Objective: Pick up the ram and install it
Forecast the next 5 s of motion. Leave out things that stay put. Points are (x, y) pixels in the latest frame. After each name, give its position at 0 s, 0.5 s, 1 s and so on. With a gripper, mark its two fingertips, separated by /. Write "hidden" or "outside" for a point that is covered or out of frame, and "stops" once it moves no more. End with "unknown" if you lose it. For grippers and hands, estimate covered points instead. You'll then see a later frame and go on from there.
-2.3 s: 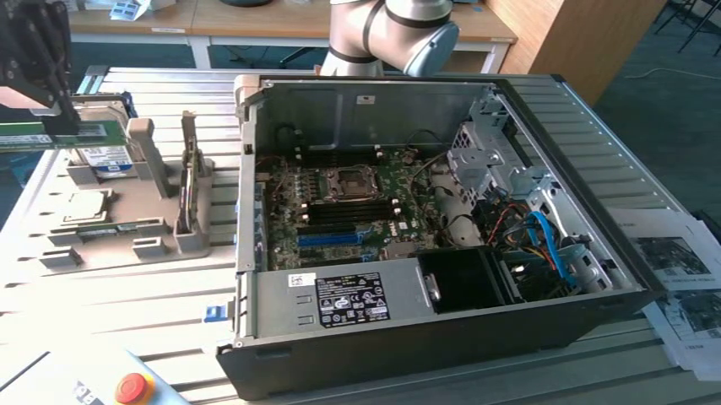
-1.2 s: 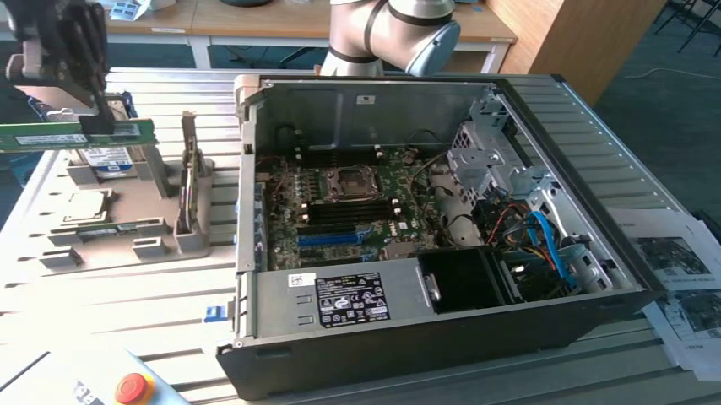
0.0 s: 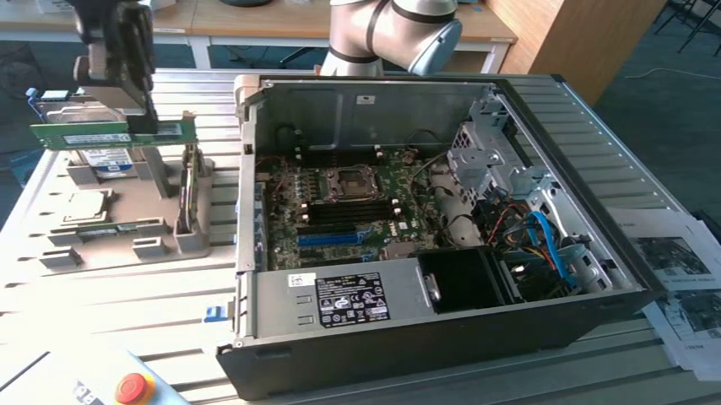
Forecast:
green RAM stick: (116, 134) (137, 134) (158, 134) (178, 134) (198, 134) (218, 133) (237, 133) (256, 133) (274, 133) (291, 133) (309, 133)
gripper: (146, 129)/(145, 130) (166, 129)/(166, 130) (185, 128)/(185, 129) (205, 128)/(204, 129) (224, 128)/(224, 129) (243, 127)/(243, 129) (261, 127)/(261, 128) (279, 127)/(279, 128) (297, 126)/(297, 127) (315, 126)/(315, 127) (332, 125)/(332, 126)

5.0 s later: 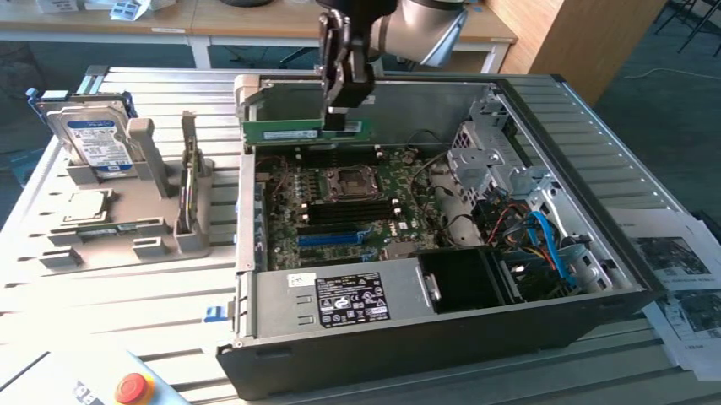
green RAM stick: (309, 133) (324, 132) (337, 132) (348, 132) (351, 132) (351, 132) (351, 130) (350, 127) (348, 122) (347, 117) (345, 112)
gripper: (332, 125)/(332, 126) (347, 125)/(348, 126) (361, 125)/(362, 126) (372, 124)/(373, 125) (374, 124)/(375, 125) (375, 124)/(375, 125) (374, 124)/(375, 125) (373, 120)/(373, 121) (371, 116)/(371, 116) (369, 110)/(369, 111) (366, 104)/(366, 105)

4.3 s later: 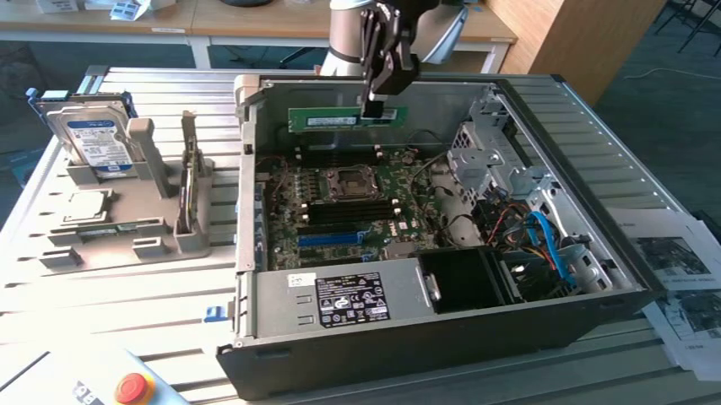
green RAM stick: (347, 119) (346, 114) (344, 109) (343, 104) (343, 101) (343, 99) (343, 97) (344, 97) (344, 98) (344, 104) (343, 111)
gripper: (369, 112)/(370, 113) (367, 107)/(367, 107) (365, 100)/(365, 101) (363, 95)/(363, 96) (363, 95)/(363, 96) (364, 94)/(364, 95) (364, 91)/(365, 92) (364, 90)/(364, 91) (364, 92)/(364, 92) (363, 98)/(363, 99) (362, 104)/(362, 105)

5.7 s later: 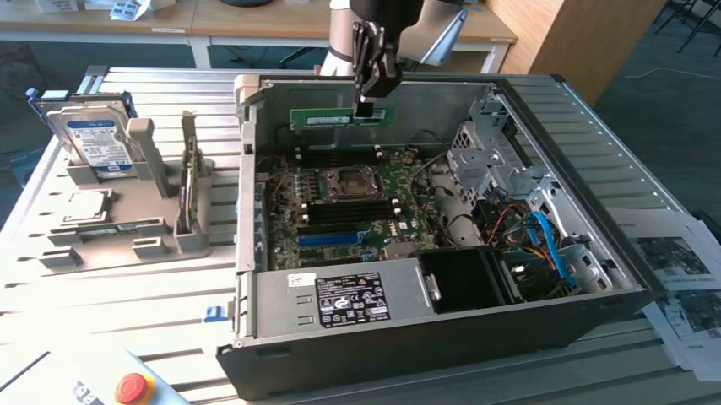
green RAM stick: (342, 119) (342, 119) (343, 119) (344, 119) (343, 124) (342, 129) (342, 134) (342, 139) (341, 144) (341, 148) (341, 152)
gripper: (361, 112)/(361, 113) (361, 113)/(361, 114) (361, 113)/(362, 114) (362, 113)/(362, 114) (362, 117)/(362, 118) (361, 123)/(361, 124) (360, 129)/(360, 129) (360, 133)/(360, 134) (359, 138)/(359, 139) (359, 142)/(359, 143) (359, 146)/(359, 146)

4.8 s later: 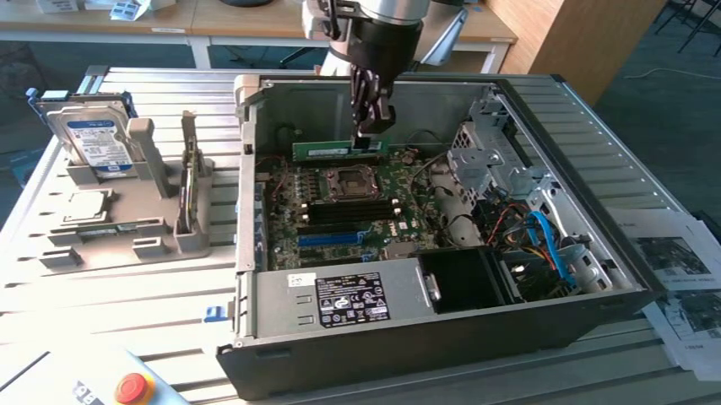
green RAM stick: (341, 151) (341, 154) (340, 158) (340, 162) (340, 165) (340, 169) (341, 172) (341, 174) (341, 177) stops
gripper: (359, 144)/(359, 145) (359, 148)/(359, 148) (358, 151)/(358, 152) (358, 155)/(358, 156) (358, 159)/(358, 160) (357, 163)/(358, 163) (357, 166)/(357, 167) (357, 169)/(357, 170) (357, 172)/(357, 173) stops

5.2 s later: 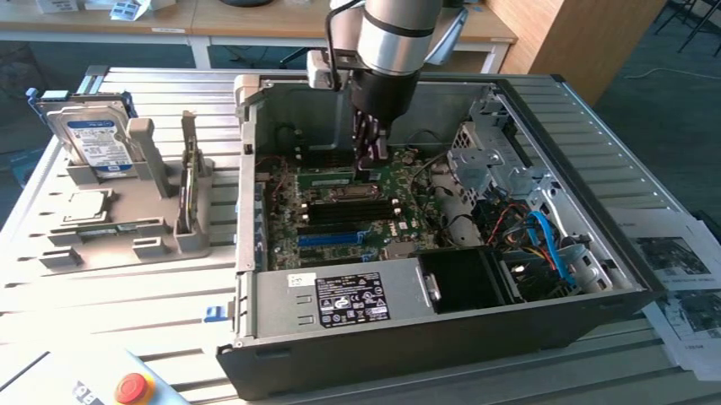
green RAM stick: (344, 181) (354, 183) (359, 184) (360, 185) (360, 188) (359, 192) (360, 194) (360, 196) (359, 199) stops
gripper: (360, 176)/(360, 176) (371, 177)/(371, 178) (377, 178)/(377, 179) (377, 179)/(377, 180) (376, 184)/(376, 185) (375, 187)/(376, 188) (375, 187)/(376, 188) (376, 191)/(377, 191) (376, 191)/(377, 192) (375, 194)/(375, 195) (374, 198)/(374, 199)

